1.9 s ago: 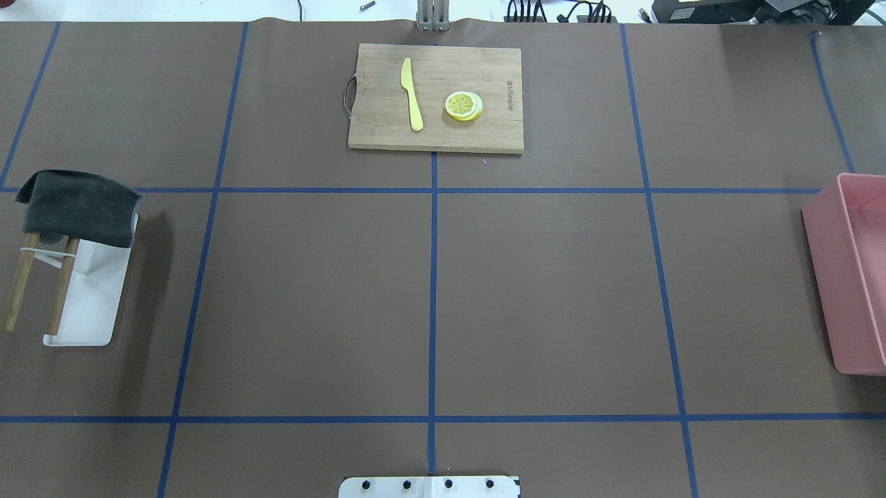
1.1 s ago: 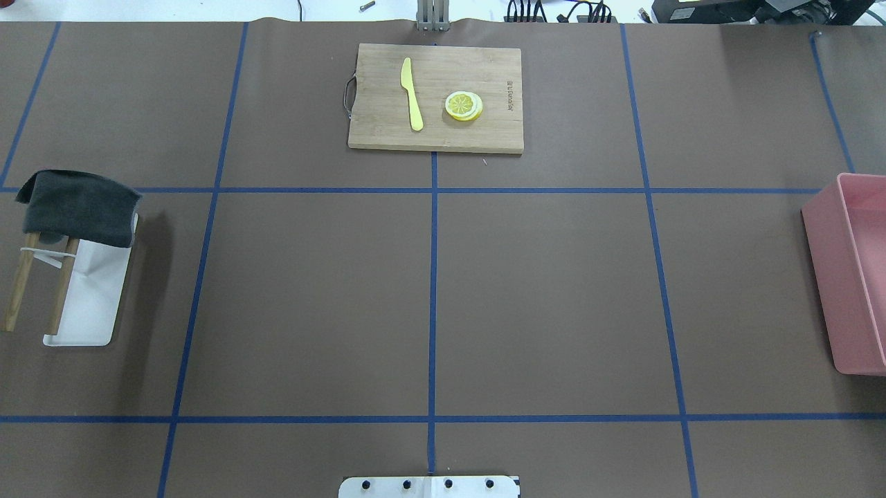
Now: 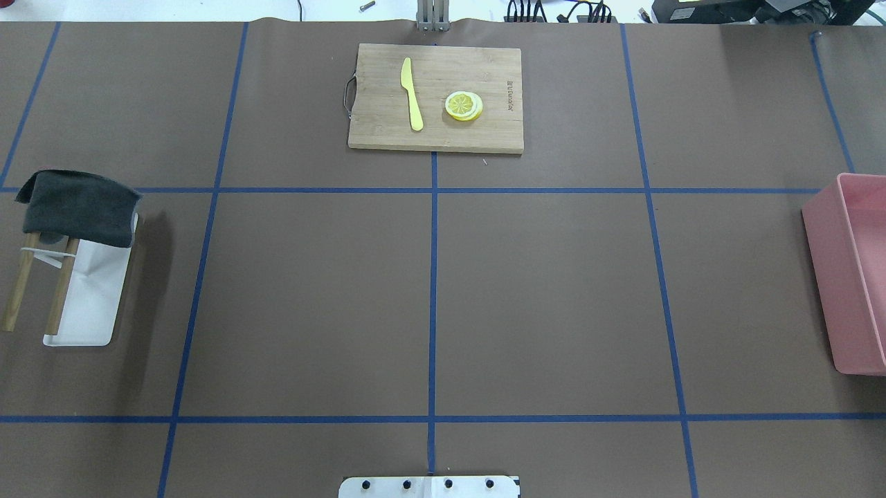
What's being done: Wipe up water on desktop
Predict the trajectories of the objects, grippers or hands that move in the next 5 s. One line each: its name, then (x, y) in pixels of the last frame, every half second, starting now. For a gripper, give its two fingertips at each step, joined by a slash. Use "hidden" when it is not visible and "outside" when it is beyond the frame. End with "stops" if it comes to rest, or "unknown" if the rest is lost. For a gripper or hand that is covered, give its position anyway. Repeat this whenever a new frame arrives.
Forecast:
robot's left gripper: outside outside outside outside outside outside outside/(43, 188) (18, 209)/(52, 200) (30, 210)/(45, 206) (32, 209)/(41, 206) (24, 201)/(26, 201)

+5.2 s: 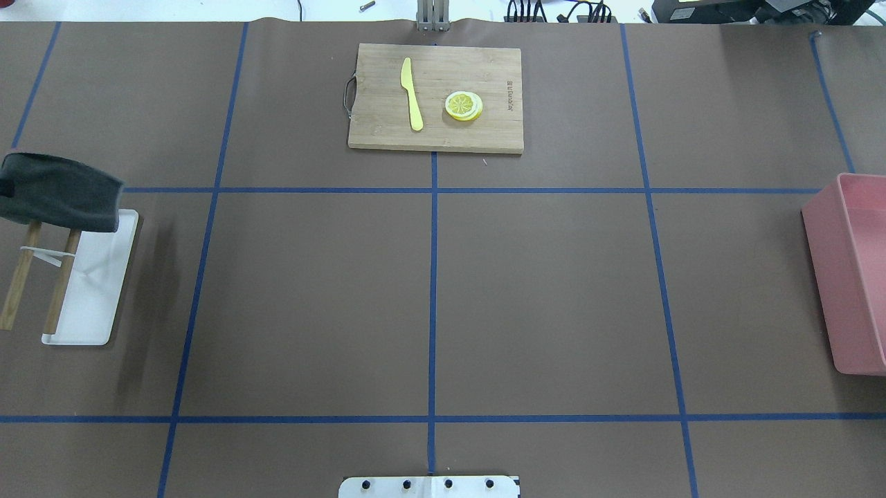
dark grey cloth: (58, 191) (42, 163) (84, 124) (233, 139) (352, 169) (414, 196) (447, 209) (462, 212) (459, 214) (465, 214) (507, 211)
robot's left gripper: (10, 191)/(12, 190) outside (51, 106)/(52, 105) (206, 117)/(207, 116) (343, 143)/(344, 141) (406, 173)/(407, 172) (445, 186)/(447, 185) (459, 185)/(460, 184) (456, 186)/(458, 185) (455, 186)/(457, 185) (437, 192)/(466, 170)
robot's right gripper: outside outside (831, 127)/(877, 119) (747, 119)/(787, 99) (615, 147)/(653, 118) (515, 202)/(553, 164) (477, 235)/(513, 193) (468, 251)/(503, 208) (467, 244)/(487, 222) (472, 234)/(473, 233) (473, 234)/(473, 233)

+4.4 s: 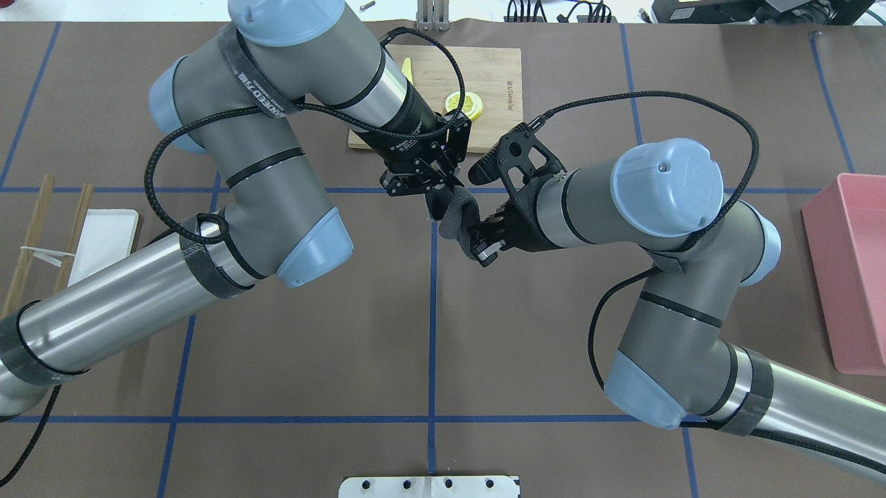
dark grey cloth: (455, 214) (498, 211) (540, 208) (582, 212) (621, 233) (630, 261) (582, 302) (534, 342) (569, 303) (620, 261) (640, 254)
robot's left gripper: (455, 186)/(457, 185) (442, 194)/(465, 176) (391, 182)/(443, 143) (305, 160)/(357, 124) (222, 135)/(274, 99) (158, 137)/(217, 112) (140, 136)/(198, 111) (127, 129)/(185, 103) (122, 123)/(181, 98) stops
robot's right gripper: (473, 234)/(473, 233) (472, 234)/(472, 234) (512, 230)/(513, 229) (613, 202)/(614, 202) (674, 217)/(675, 217) (640, 275)/(640, 274) (572, 323)/(573, 322) (516, 364)/(517, 364) (550, 302)/(551, 302) (611, 256)/(612, 255) (639, 252)/(640, 251)

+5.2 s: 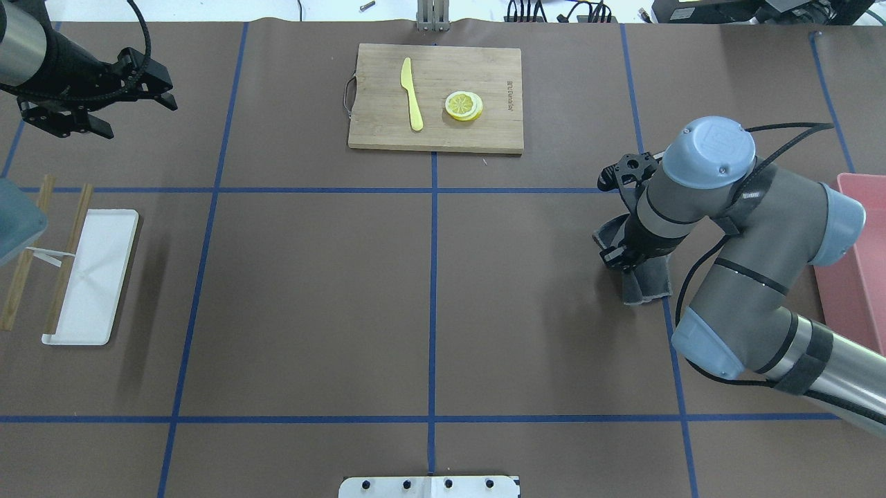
dark grey cloth: (633, 260) (587, 314) (586, 302) (590, 283) (593, 264) (639, 182) (689, 92) (804, 101) (863, 163) (878, 204) (876, 226)
robot's left gripper: (111, 131)/(170, 105) (73, 136)/(133, 113) outside/(38, 137) outside/(9, 137) outside/(6, 136) outside/(3, 140) outside outside stops
robot's right gripper: (622, 269)/(623, 269) (577, 328)/(578, 327) (548, 370)/(549, 370) (539, 318)/(540, 317) (572, 246)/(573, 246) (624, 166)/(625, 166) (715, 69)/(716, 69) (853, 82)/(854, 82) outside outside outside

